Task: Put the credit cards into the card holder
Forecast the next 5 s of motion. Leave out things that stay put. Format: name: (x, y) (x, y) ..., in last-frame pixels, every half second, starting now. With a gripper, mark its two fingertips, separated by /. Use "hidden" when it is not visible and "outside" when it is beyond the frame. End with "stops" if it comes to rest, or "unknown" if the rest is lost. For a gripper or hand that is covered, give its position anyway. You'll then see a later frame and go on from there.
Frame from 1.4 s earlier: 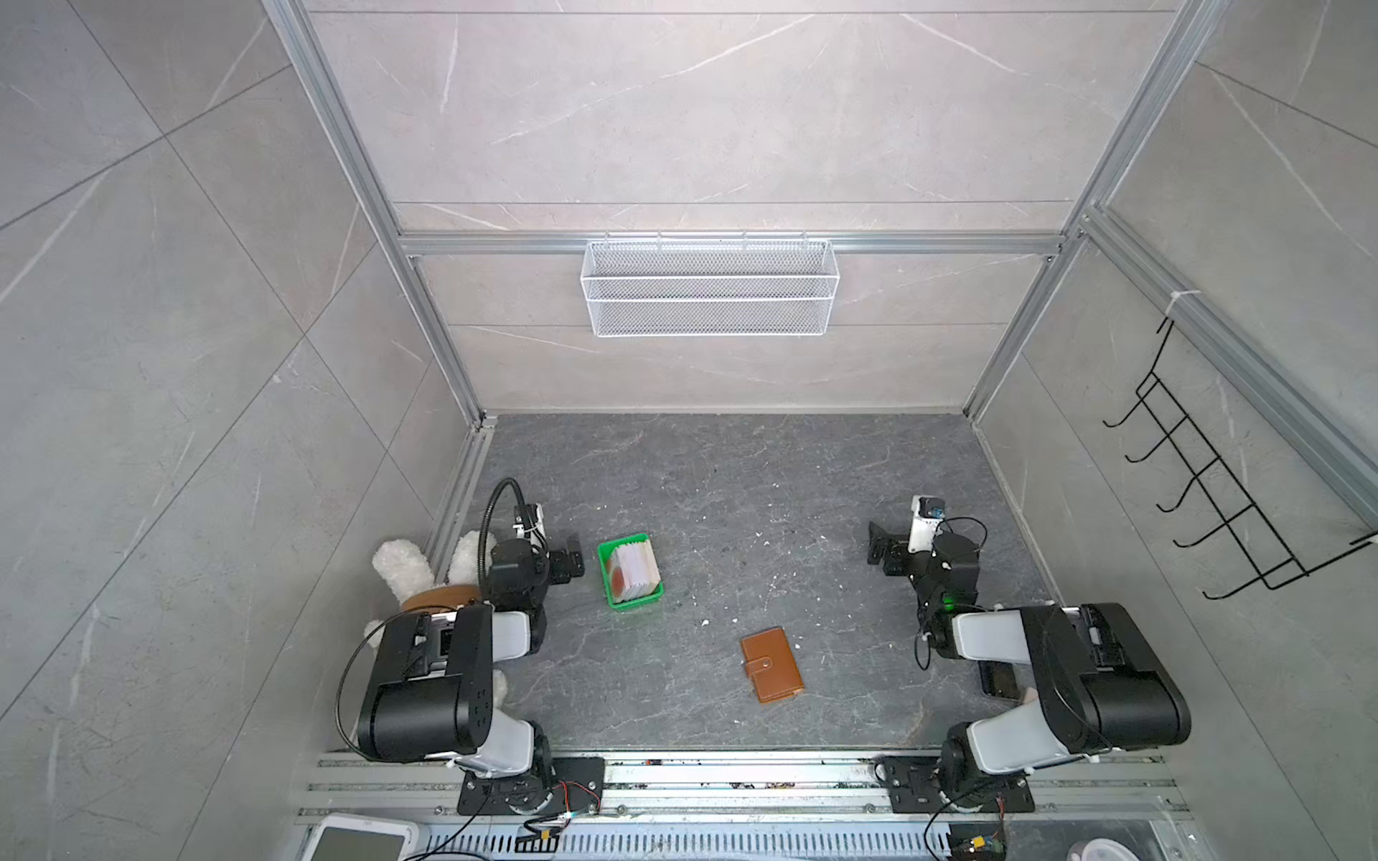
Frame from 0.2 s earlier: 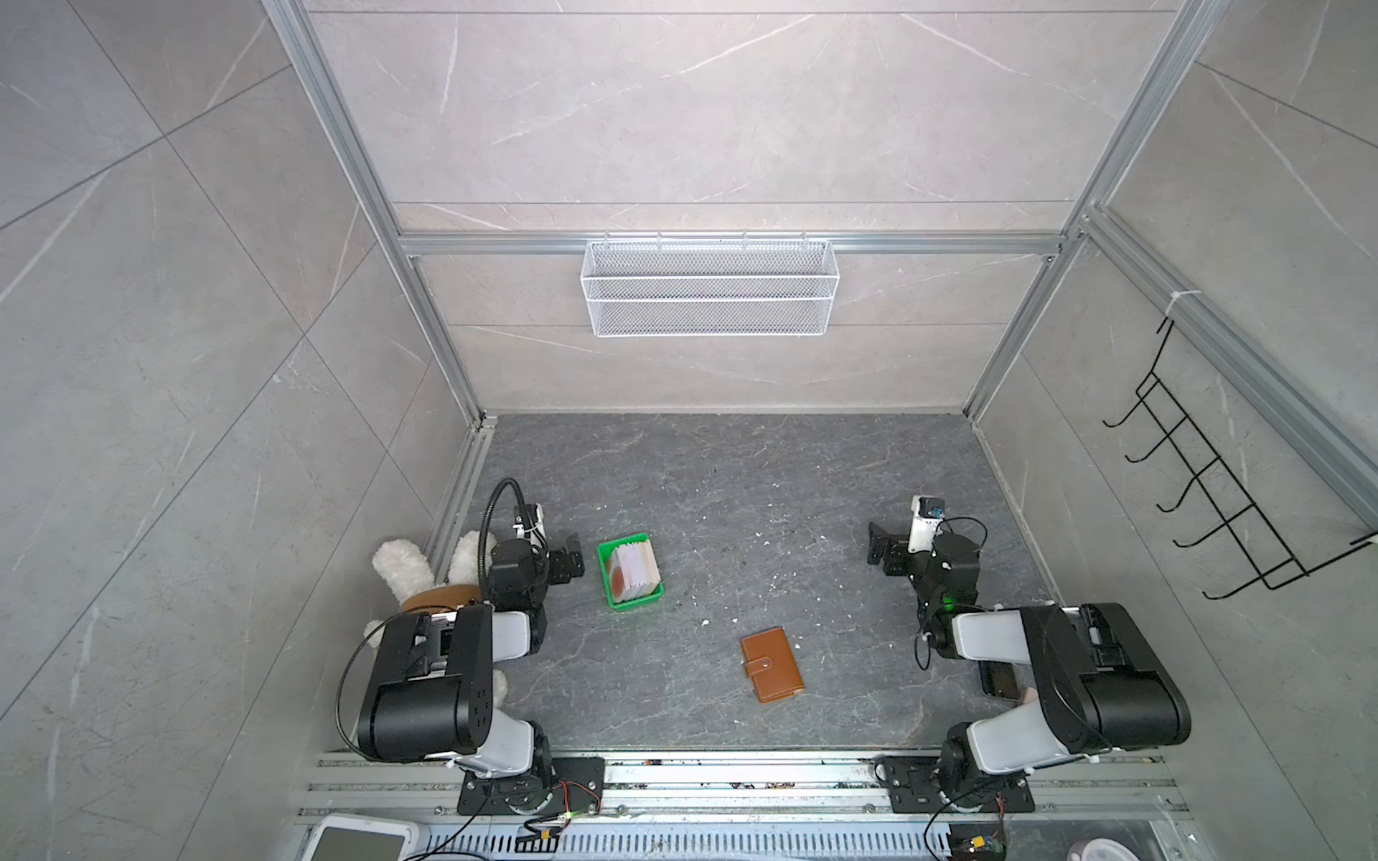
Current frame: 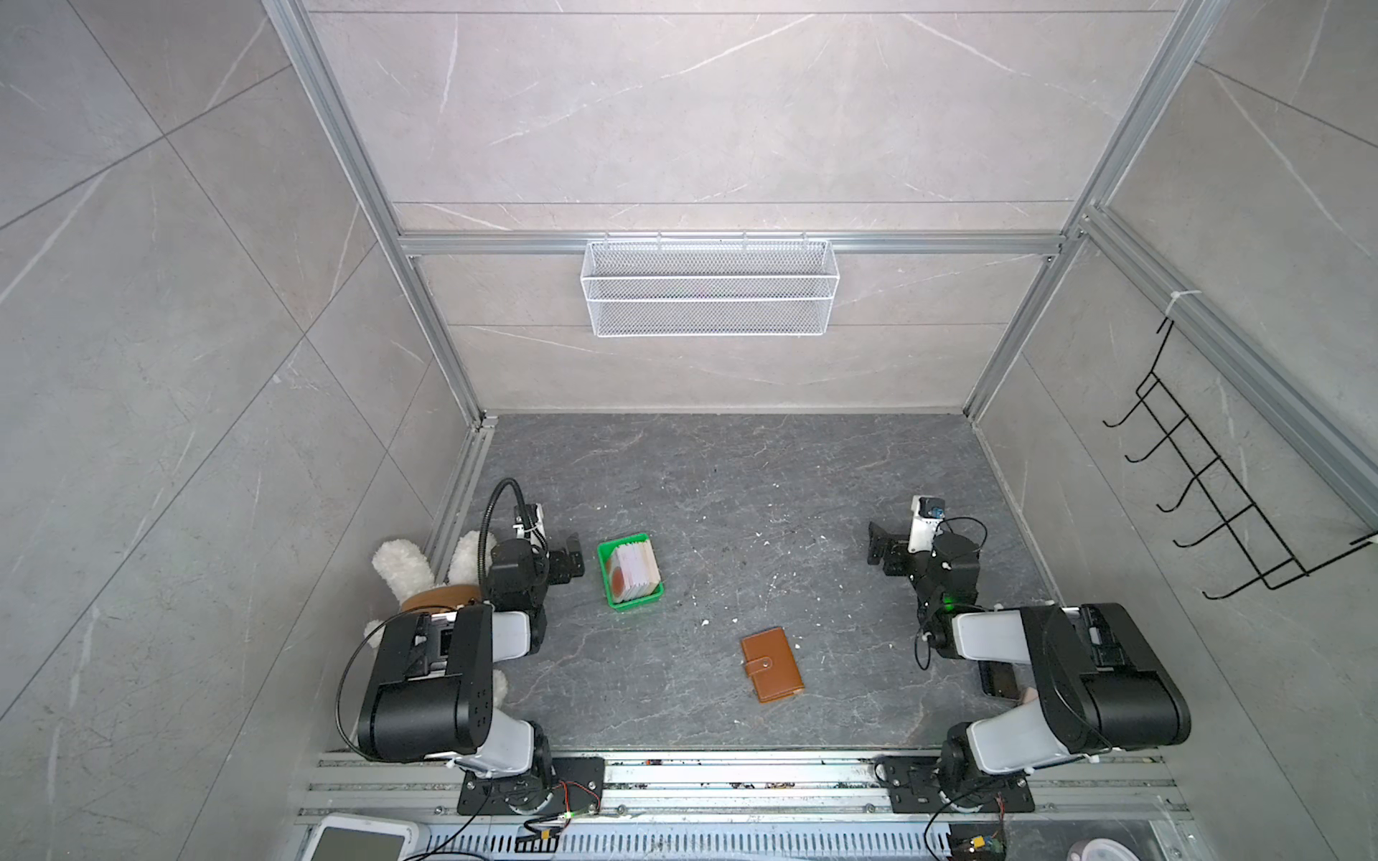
left gripper: (577, 536)/(577, 551) (578, 536)/(578, 552) (579, 536)/(579, 553) (578, 526)/(578, 543) (601, 521)/(601, 543) (649, 561)/(649, 590) (694, 613)/(694, 646) (744, 645)/(743, 681) (784, 655)/(780, 692) (782, 645)/(779, 683) (756, 621)/(757, 651)
right gripper: (872, 523)/(872, 540) (875, 524)/(874, 542) (878, 525)/(876, 544) (887, 512)/(884, 533) (866, 504)/(867, 528) (808, 515)/(816, 543) (812, 524)/(814, 552) (817, 524)/(815, 554) (818, 524)/(816, 553) (808, 538)/(812, 569) (802, 593)/(812, 626)

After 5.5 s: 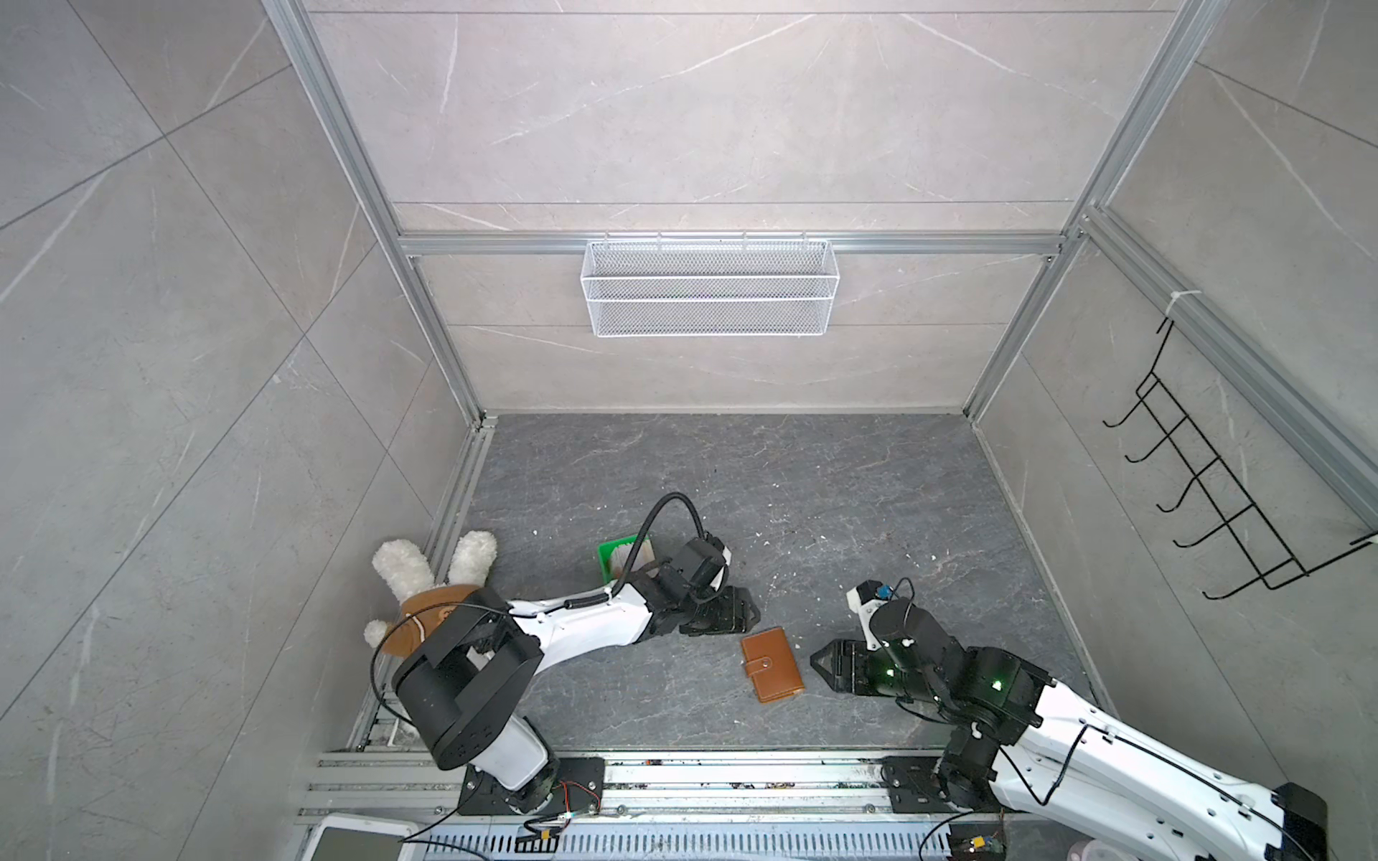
left gripper: (758, 609)/(756, 624) (776, 615)/(774, 628) (775, 630)/(771, 643) (769, 659)/(765, 672) (772, 666)/(768, 679) (757, 640)/(753, 653) (767, 632)/(763, 645) (773, 641)/(768, 652) (779, 670)/(774, 682) stops
right gripper: (810, 657)/(820, 676) (795, 691)/(804, 704) (784, 693)/(791, 704) (794, 673)/(798, 686) (796, 652)/(801, 667) (795, 652)/(800, 667) (786, 680)/(793, 695) (790, 678)/(796, 691) (792, 662)/(797, 677) (796, 652)/(800, 667) (799, 652)/(804, 667)

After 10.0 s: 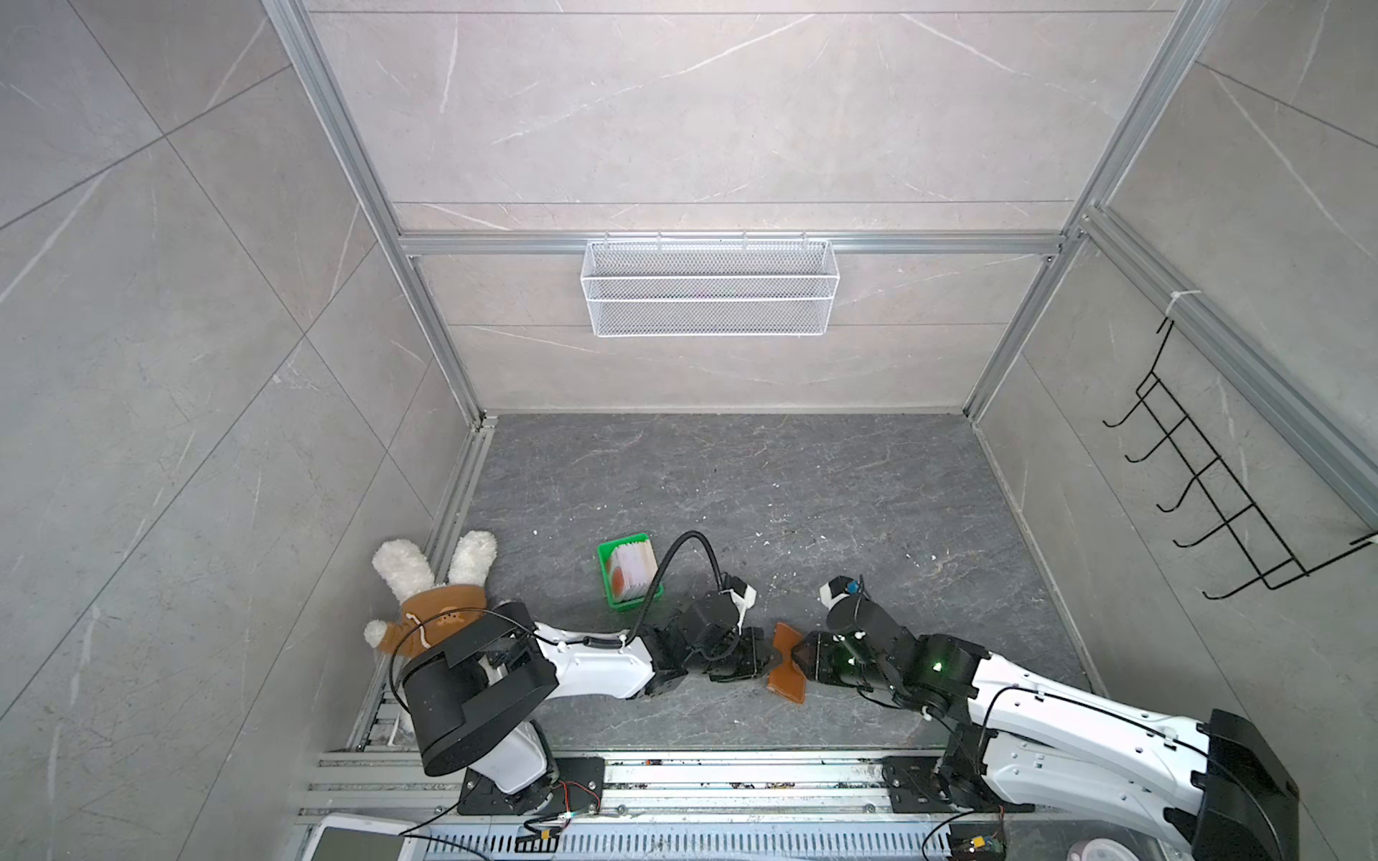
right gripper: (790, 650)/(795, 661) (788, 654)/(792, 665) (792, 657)/(797, 667) (784, 657)/(788, 667) (792, 659)/(795, 669) (787, 657)/(791, 668) (791, 660)/(794, 674) (791, 661)/(795, 679) (790, 661)/(795, 683) (796, 655)/(800, 686) (802, 652)/(807, 688)

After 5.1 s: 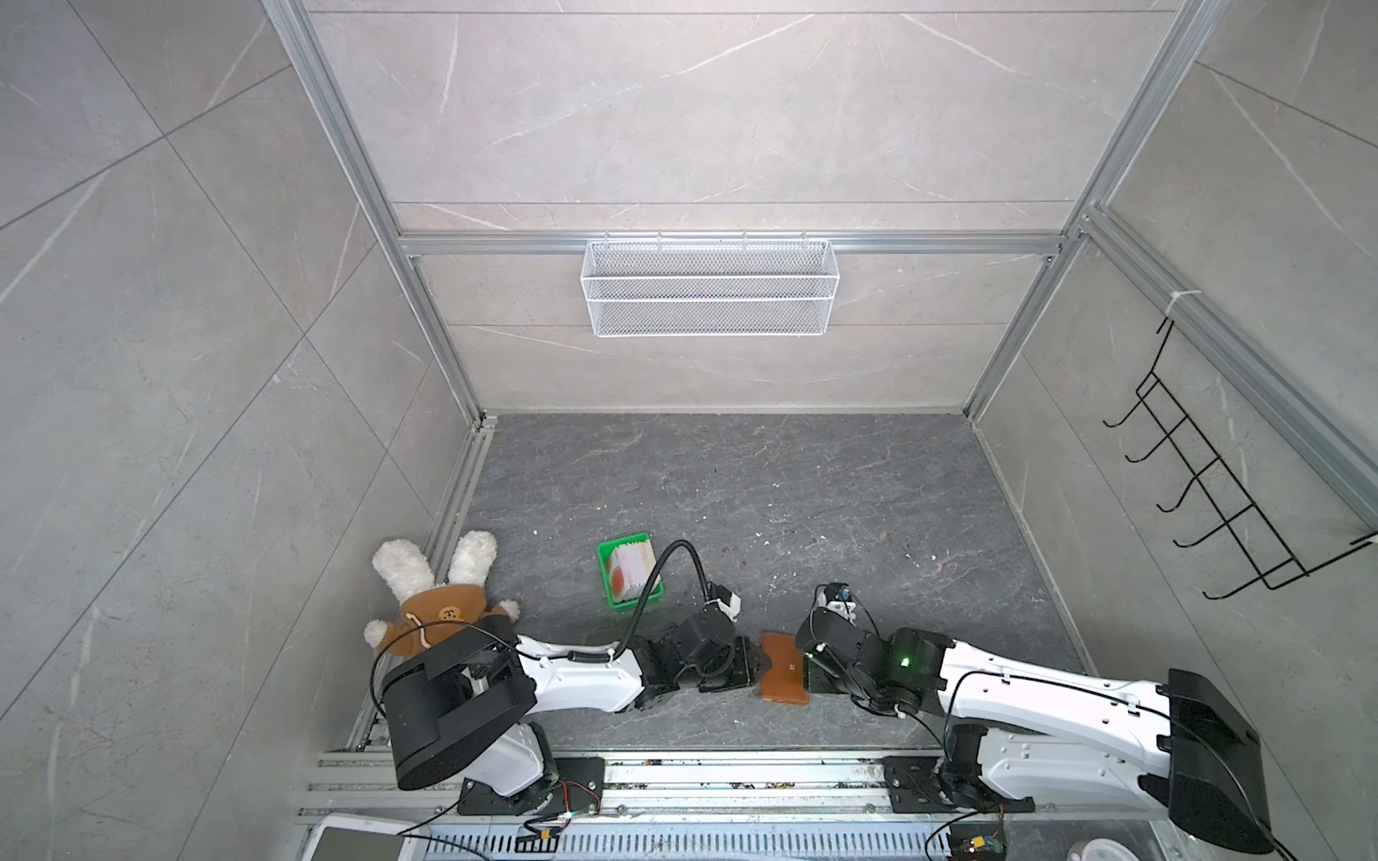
left gripper: (773, 659)/(771, 667) (779, 656)/(777, 666) (777, 650)/(775, 667) (774, 645)/(774, 667) (766, 652)/(765, 669) (754, 659)/(752, 673) (751, 661)/(748, 674) (749, 661)/(747, 674) (748, 662)/(745, 674) (742, 666)/(739, 676) (736, 669)/(733, 680)
right gripper: (803, 652)/(807, 689) (796, 650)/(801, 684) (785, 650)/(793, 685) (783, 650)/(795, 687) (785, 652)/(800, 690) (791, 656)/(804, 694) (784, 647)/(801, 690) (766, 650)/(786, 688) (758, 664)/(773, 694) (773, 669)/(785, 695) (770, 665)/(782, 694)

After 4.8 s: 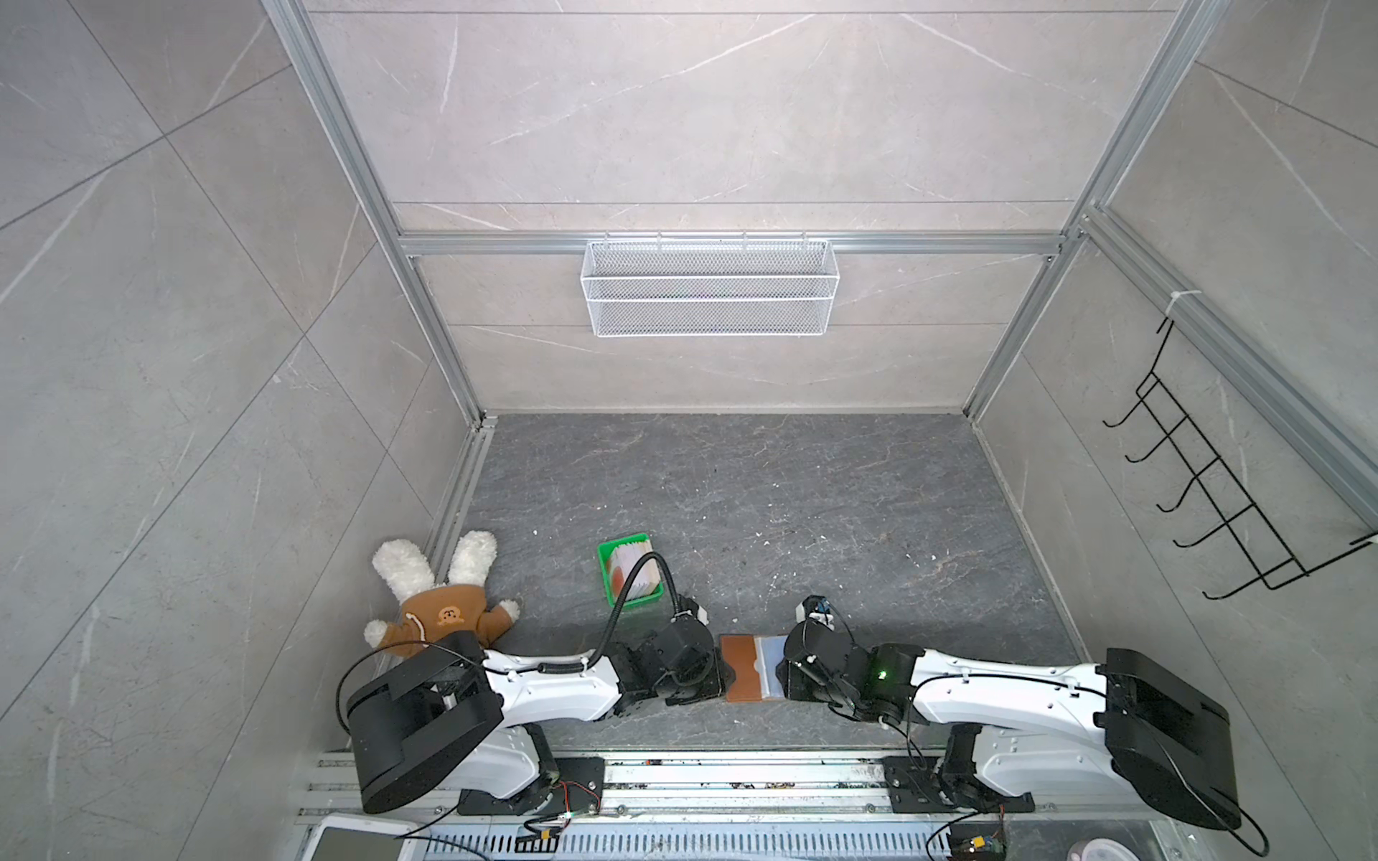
left gripper: (736, 669)/(734, 680) (734, 669)/(732, 680) (734, 665)/(732, 676) (735, 661)/(733, 672) (743, 661)/(741, 672) (748, 661)/(746, 672) (753, 659)/(750, 671) stops
right gripper: (775, 667)/(786, 695) (762, 661)/(777, 693) (751, 666)/(765, 695) (742, 671)/(755, 697) (760, 667)/(769, 695) (772, 662)/(781, 693) (784, 653)/(792, 688) (794, 651)/(800, 687) (797, 658)/(799, 691) (790, 653)/(793, 687) (785, 652)/(788, 687)

